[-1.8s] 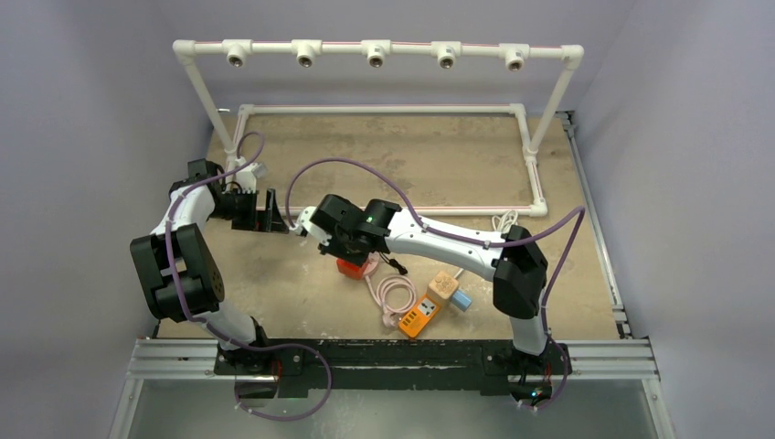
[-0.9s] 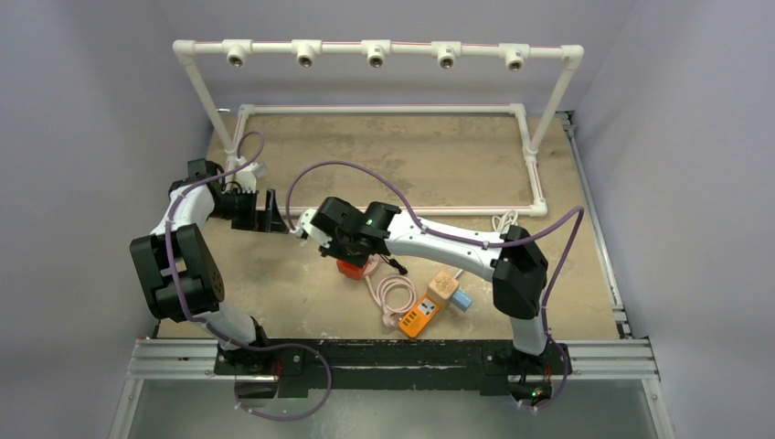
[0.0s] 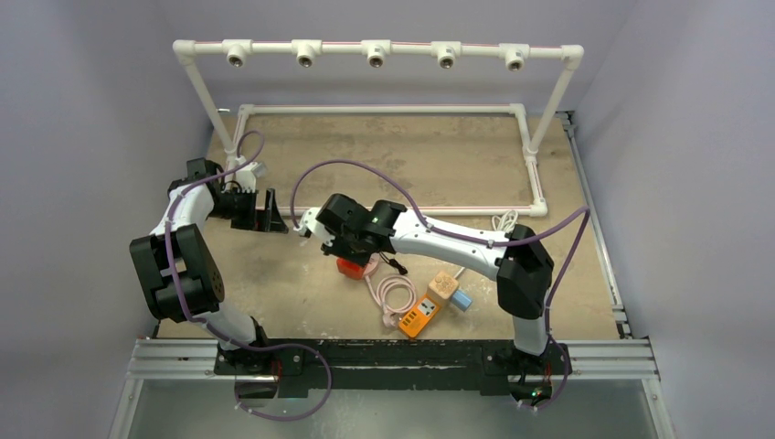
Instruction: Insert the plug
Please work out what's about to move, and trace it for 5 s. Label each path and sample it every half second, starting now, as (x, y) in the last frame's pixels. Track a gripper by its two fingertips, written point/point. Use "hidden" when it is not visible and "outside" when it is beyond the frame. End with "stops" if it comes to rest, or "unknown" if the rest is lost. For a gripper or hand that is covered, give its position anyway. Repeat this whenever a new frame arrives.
robot's left gripper: (266, 228)/(288, 229) (267, 228)/(288, 230) (270, 229)/(289, 232) (269, 227)/(288, 230) (268, 225)/(287, 228) (267, 225)/(285, 228) (266, 225)/(284, 228) (265, 225)/(283, 228) (264, 224)/(283, 227) (278, 224)/(292, 228) (306, 230)/(318, 237)
robot's right gripper: (354, 260)/(356, 255) (354, 259)/(356, 255) (352, 258)/(354, 253) (352, 259)/(354, 254) (353, 262)/(358, 252) (355, 257)/(365, 237) (353, 251)/(358, 241) (354, 250)/(356, 248) (355, 255)/(357, 251) stops

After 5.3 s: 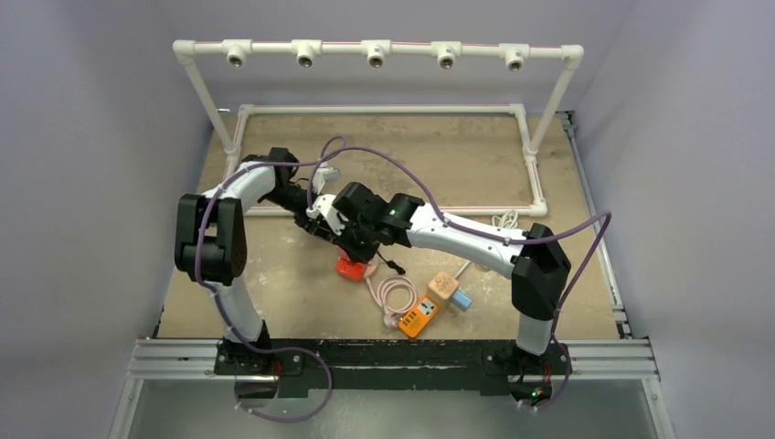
pink plug adapter: (348, 251) (347, 252) (347, 252) (348, 251) (349, 251) (350, 251) hidden hidden hidden (365, 233) (357, 230)
robot's left gripper: (329, 235)/(339, 241) (339, 241)/(345, 247) (342, 244)/(348, 250) (344, 242)/(351, 249) (344, 243)/(351, 250) (345, 245)/(351, 251) (345, 246)/(351, 251) (347, 247)/(352, 252) (347, 247)/(352, 251) (338, 217)/(350, 233) (339, 200)/(336, 231)
robot's right gripper: (353, 259)/(355, 255) (353, 259)/(355, 255) (353, 259)/(355, 256) (354, 258)/(356, 254) (355, 259)/(357, 256) (354, 261)/(356, 257) (353, 262)/(356, 258) (350, 273)/(352, 269) (355, 277)/(358, 274) (370, 242)/(372, 240) (358, 237)/(359, 235)

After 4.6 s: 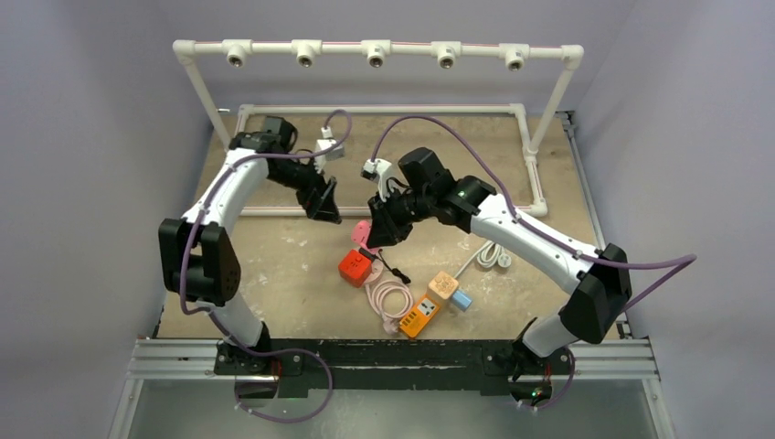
pink plug adapter: (362, 234) (354, 228) (346, 219) (347, 216) (350, 212) (354, 206) (354, 212) (354, 216) (358, 210) (357, 206) (358, 213)
robot's left gripper: (333, 201)/(342, 221) (346, 205)/(341, 239) (349, 216)/(344, 238) (346, 224)/(345, 230) (346, 222)/(343, 238) (344, 214)/(341, 244) (349, 202)/(346, 230) (350, 224)/(350, 226) (355, 214)/(355, 217) (357, 207)/(356, 219) (358, 196)/(357, 204)
robot's right gripper: (368, 244)/(370, 241) (354, 235)/(355, 232) (350, 228)/(350, 226) (349, 224)/(350, 222) (355, 217)/(356, 215) (358, 213)/(360, 210) (357, 220)/(358, 217) (355, 227)/(356, 224) (357, 228)/(361, 220) (355, 222)/(356, 219) (359, 230)/(360, 227)

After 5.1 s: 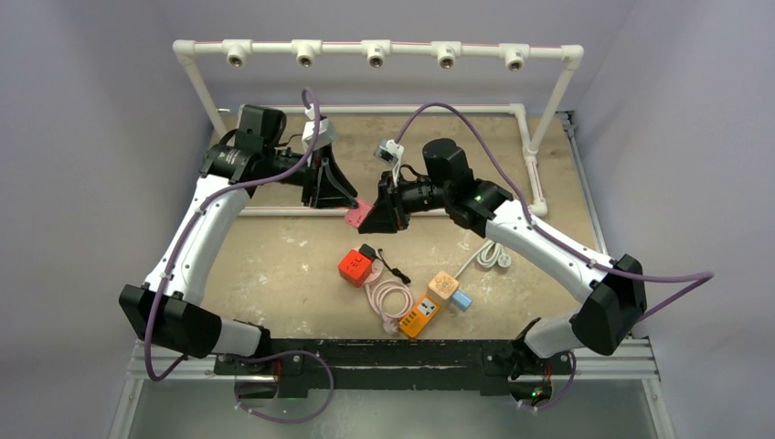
pink plug adapter: (358, 215) (358, 213) (358, 211) (360, 221) (360, 237) (358, 246) (356, 249) stops
robot's left gripper: (358, 197)/(358, 203) (356, 211)/(356, 214) (357, 213)/(356, 215) (356, 203)/(356, 220) (325, 225)/(329, 246) (330, 252)/(329, 274) (337, 261)/(337, 264) (339, 274)/(336, 282) (346, 272)/(343, 280) (347, 273)/(346, 276) (348, 274)/(347, 275)
robot's right gripper: (359, 230)/(360, 227) (356, 227)/(358, 224) (353, 226)/(355, 221) (356, 230)/(357, 228) (358, 250)/(360, 248) (354, 254)/(355, 252) (351, 259)/(352, 257) stops

